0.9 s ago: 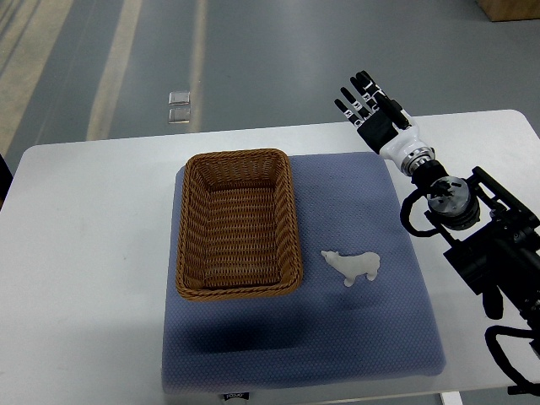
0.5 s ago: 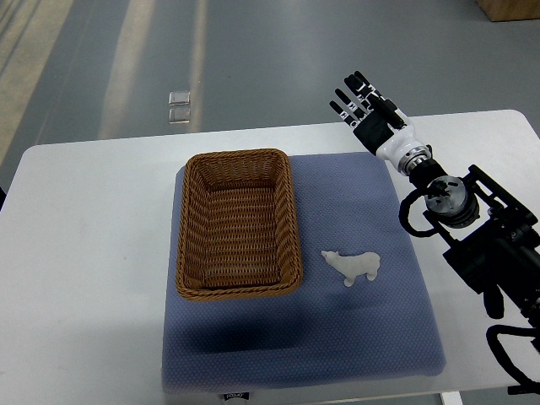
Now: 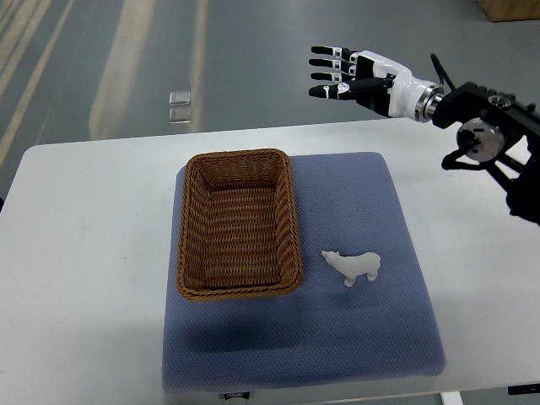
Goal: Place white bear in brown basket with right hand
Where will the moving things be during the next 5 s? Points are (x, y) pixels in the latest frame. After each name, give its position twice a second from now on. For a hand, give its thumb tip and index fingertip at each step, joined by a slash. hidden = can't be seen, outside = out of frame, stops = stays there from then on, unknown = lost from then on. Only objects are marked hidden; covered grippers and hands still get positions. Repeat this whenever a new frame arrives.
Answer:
white toy bear: (352, 267) (352, 267) (352, 267) (352, 267) (352, 267) (352, 267) (339, 227) (323, 178) (306, 129) (226, 183) (233, 203)
black and white robot hand: (310, 92)/(312, 50) (365, 130)/(322, 84) (379, 208)/(326, 167) (377, 239)/(332, 198) (369, 264)/(326, 220) (366, 281)/(327, 241) (351, 241)/(318, 207) (332, 188)/(307, 160) (313, 135)/(295, 114) (229, 188)/(214, 172) (234, 209)/(221, 193)

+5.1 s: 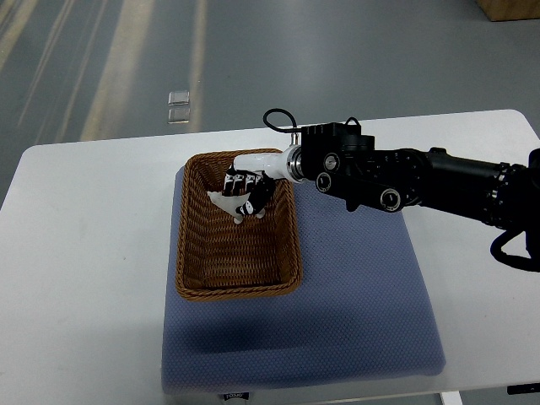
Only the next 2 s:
black and white robot hand: (239, 211)/(225, 195) (234, 202)/(212, 168) (256, 136)/(247, 85) (341, 70)/(344, 35) (395, 74)/(376, 56)

